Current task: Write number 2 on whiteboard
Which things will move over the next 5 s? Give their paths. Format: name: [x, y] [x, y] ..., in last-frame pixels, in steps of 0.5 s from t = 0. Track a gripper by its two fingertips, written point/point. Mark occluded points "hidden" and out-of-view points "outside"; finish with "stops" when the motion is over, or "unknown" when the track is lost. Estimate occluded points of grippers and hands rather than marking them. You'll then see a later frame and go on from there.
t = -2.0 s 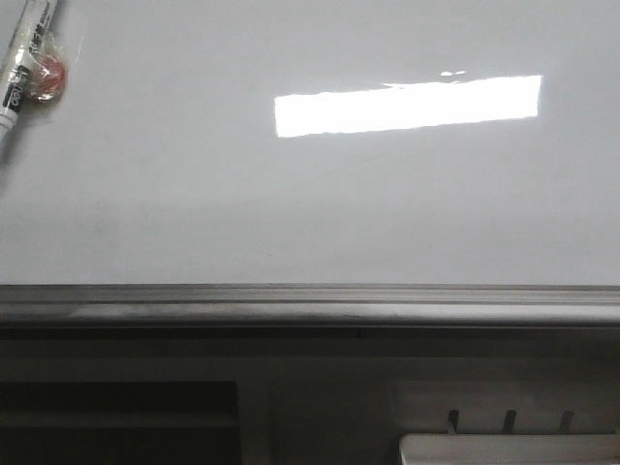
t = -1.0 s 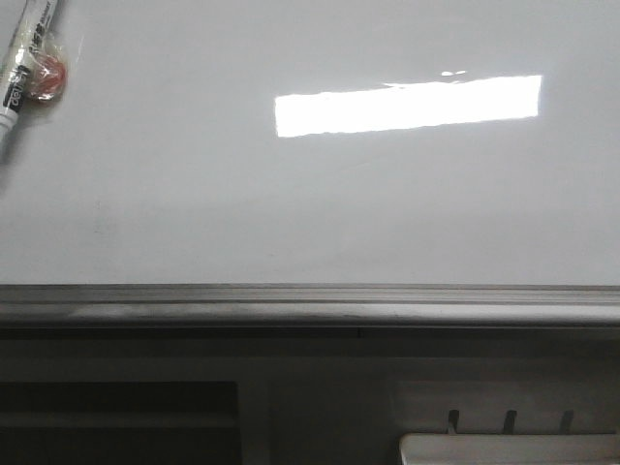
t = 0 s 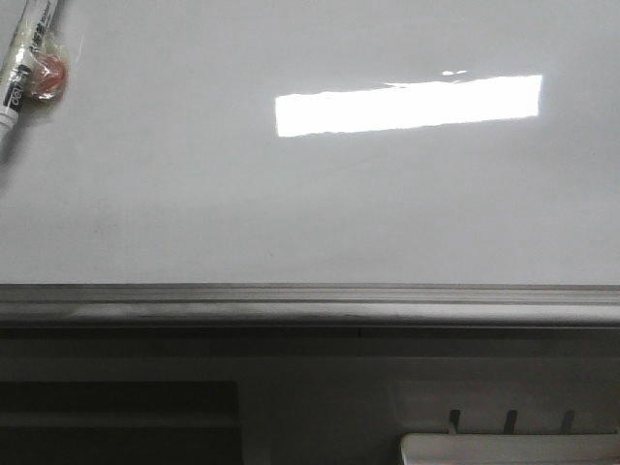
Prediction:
black marker with taped red magnet: [28, 58] [30, 37] [32, 17] [34, 0] hidden hidden hidden hidden hidden [242, 0] [347, 0]

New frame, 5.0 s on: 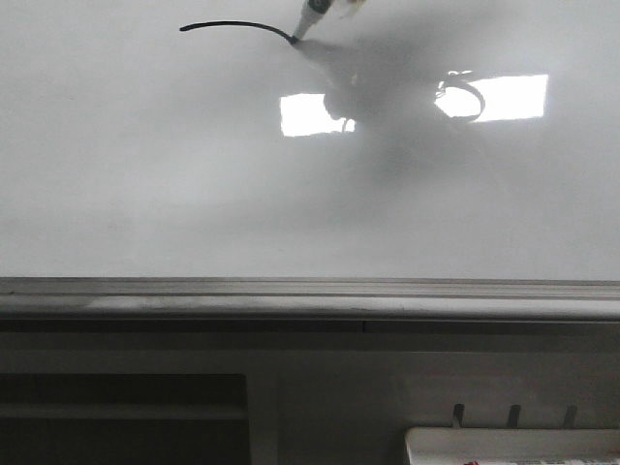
black marker with taped red magnet: [347, 0] [237, 85] [297, 82] [541, 89] hidden hidden hidden hidden hidden hidden hidden
right gripper: outside [220, 76]/[252, 78] [281, 72]/[312, 76] [532, 80]/[559, 83] outside outside outside outside outside outside outside

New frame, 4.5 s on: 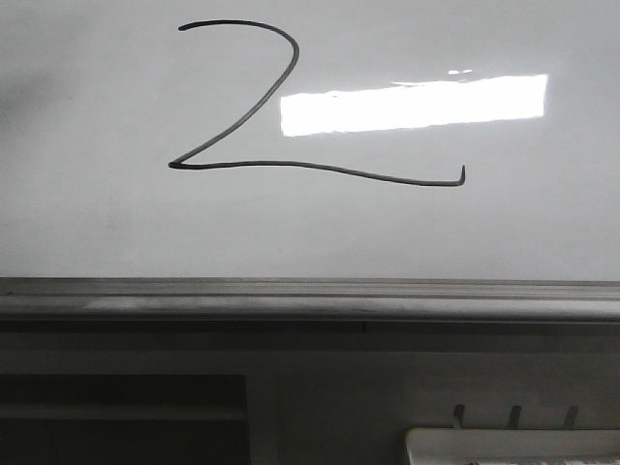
left gripper: outside outside [120, 23]/[105, 29] [134, 21]/[113, 28] [153, 21]/[114, 27] outside outside outside outside outside outside

